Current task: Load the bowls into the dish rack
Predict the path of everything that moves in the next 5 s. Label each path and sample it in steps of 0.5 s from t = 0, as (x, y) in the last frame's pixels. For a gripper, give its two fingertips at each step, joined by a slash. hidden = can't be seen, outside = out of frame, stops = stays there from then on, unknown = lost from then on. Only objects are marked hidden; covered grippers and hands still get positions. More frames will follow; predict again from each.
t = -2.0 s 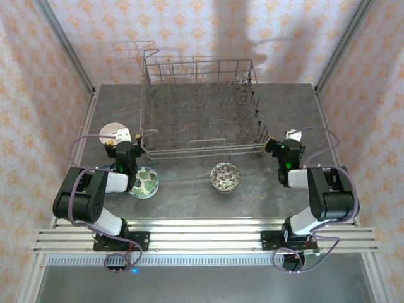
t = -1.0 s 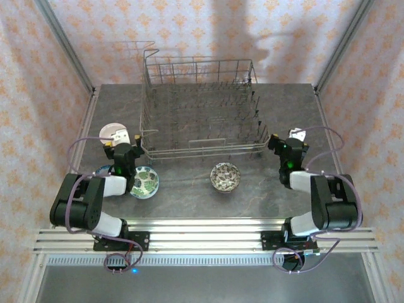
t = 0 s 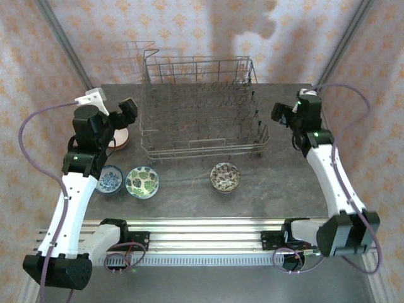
grey wire dish rack: (202, 111) (203, 111) (205, 111) (224, 113) (246, 117) (254, 118) (262, 117) (264, 117) (266, 118) stops
robot's left gripper: (104, 109)/(128, 101) (126, 123)/(148, 116) (142, 124)/(164, 120) (162, 124)/(183, 124) (188, 121)/(210, 123) (199, 120)/(220, 123) (209, 121)/(231, 124) (214, 120)/(236, 123) (206, 110)/(228, 110) (193, 113)/(215, 111) (191, 118)/(213, 117)
robot's right gripper: (279, 108)/(300, 114) (264, 122)/(282, 125) (267, 122)/(282, 124) (284, 122)/(297, 126) (309, 127)/(322, 134) (318, 127)/(339, 138) (310, 131)/(331, 144) (301, 142)/(321, 156) (298, 143)/(318, 157) (298, 142)/(318, 155) (304, 134)/(325, 147)

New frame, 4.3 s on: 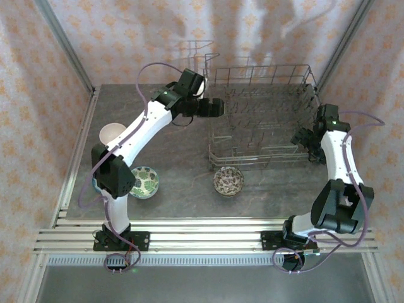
pink bowl with dark floral interior: (229, 181) (229, 181) (229, 181) (229, 181) (229, 181) (229, 181) (227, 181) (225, 181) (216, 179) (205, 176) (190, 170)
brown lattice-patterned bowl: (229, 183) (229, 183) (229, 183) (229, 183) (229, 183) (229, 183) (227, 183) (225, 183) (216, 182) (205, 178) (190, 172)
robot's left gripper: (198, 110)/(220, 110) (193, 115)/(214, 114) (190, 127)/(211, 126) (191, 152)/(207, 153) (199, 173)/(214, 176) (203, 181)/(217, 182) (206, 181)/(216, 182) (208, 180)/(214, 180) (208, 179)/(211, 179) (189, 176)/(191, 175) (174, 172)/(176, 172)
robot's right gripper: (297, 144)/(317, 157) (303, 134)/(323, 147) (307, 132)/(328, 144) (303, 131)/(326, 144) (296, 138)/(319, 150) (295, 139)/(318, 152) (294, 139)/(315, 152) (292, 138)/(313, 151) (291, 138)/(312, 151) (277, 140)/(298, 151) (254, 140)/(275, 146)

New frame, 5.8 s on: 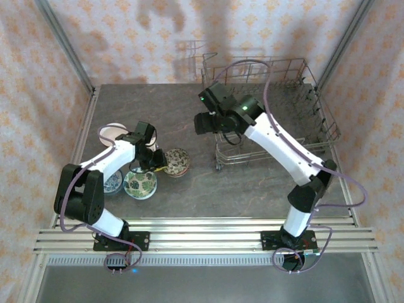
pink bowl with dark floral interior: (176, 162) (175, 162) (175, 162) (175, 162) (175, 162) (174, 163) (173, 162) (172, 152) (174, 130) (231, 90) (284, 91)
robot's left gripper: (162, 167)/(165, 166) (158, 164)/(164, 161) (147, 155)/(155, 151) (147, 157)/(155, 154) (147, 158)/(155, 155) (147, 159)/(155, 155) (147, 160)/(155, 157) (145, 159)/(153, 156) (145, 149)/(153, 144) (161, 146)/(169, 142) (166, 141)/(174, 137)
robot's right gripper: (201, 126)/(221, 123) (182, 141)/(197, 136) (185, 150)/(196, 146) (185, 155)/(194, 152) (186, 160)/(192, 158) (187, 158)/(188, 158) (186, 157)/(186, 157) (184, 151)/(184, 151) (188, 124)/(188, 124) (253, 79)/(253, 79) (312, 91)/(312, 91)

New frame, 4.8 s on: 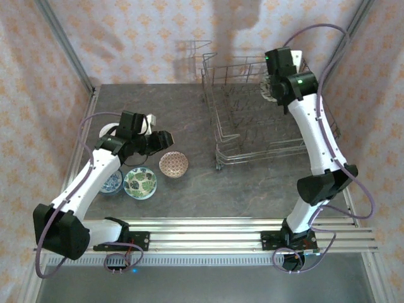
pink bowl with dark floral interior: (277, 88) (293, 96) (310, 104) (318, 108) (317, 110) (315, 111) (316, 112) (315, 111) (312, 112) (308, 114) (306, 118)
robot's left gripper: (164, 145)/(172, 141) (168, 137)/(177, 134) (171, 132)/(180, 129) (172, 133)/(180, 131) (172, 134)/(180, 131) (171, 137)/(180, 134) (170, 137)/(179, 134) (170, 137)/(179, 134) (170, 137)/(179, 134) (169, 136)/(178, 134) (165, 138)/(174, 136)
robot's right gripper: (291, 83)/(291, 83) (319, 99)/(319, 99) (326, 108)/(326, 108) (325, 103)/(325, 103) (321, 104)/(321, 104) (318, 103)/(318, 103) (318, 104)/(318, 104) (323, 102)/(323, 102) (313, 104)/(313, 104) (308, 110)/(310, 108) (303, 116)/(308, 112)

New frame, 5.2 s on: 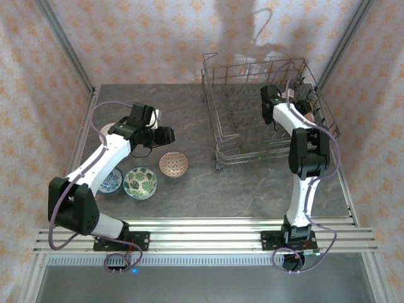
brown lattice-patterned bowl: (174, 165) (174, 165) (174, 165) (174, 165) (174, 165) (178, 163) (177, 149) (182, 113) (195, 114) (204, 114) (207, 114)
robot's left gripper: (163, 140)/(173, 138) (151, 149)/(165, 145) (154, 157)/(168, 154) (155, 161)/(168, 160) (160, 162)/(167, 162) (166, 163)/(166, 163) (161, 149)/(161, 149) (167, 112)/(167, 112) (180, 114)/(180, 114) (189, 114)/(189, 114) (192, 112)/(192, 112)
robot's right gripper: (301, 117)/(311, 110) (301, 114)/(322, 107) (282, 113)/(307, 111) (256, 134)/(280, 132) (255, 139)/(279, 139) (257, 140)/(282, 141) (244, 128)/(269, 129) (220, 110)/(235, 111) (209, 112)/(221, 112) (217, 113)/(222, 113) (224, 113)/(231, 113)

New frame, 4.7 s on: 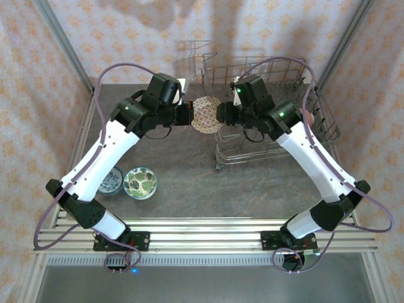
brown lattice-patterned bowl: (206, 115) (208, 114) (210, 115) (212, 116) (215, 116) (245, 103) hidden hidden (303, 106) (300, 109) (297, 110)
robot's left gripper: (191, 113)/(191, 113) (192, 113)/(193, 113) (194, 113)/(194, 113) (196, 114)/(196, 114) (195, 116)/(203, 115) (180, 109)/(197, 108) (166, 130)/(182, 127) (167, 133)/(182, 130) (166, 139)/(181, 136) stops
robot's right gripper: (220, 112)/(228, 113) (224, 113)/(230, 113) (224, 112)/(231, 113) (227, 113)/(229, 113) (230, 116)/(230, 116) (254, 104)/(254, 104) (308, 94)/(308, 94) (303, 101)/(303, 101) (308, 102)/(308, 102) (302, 103)/(302, 103) (298, 104)/(298, 104)

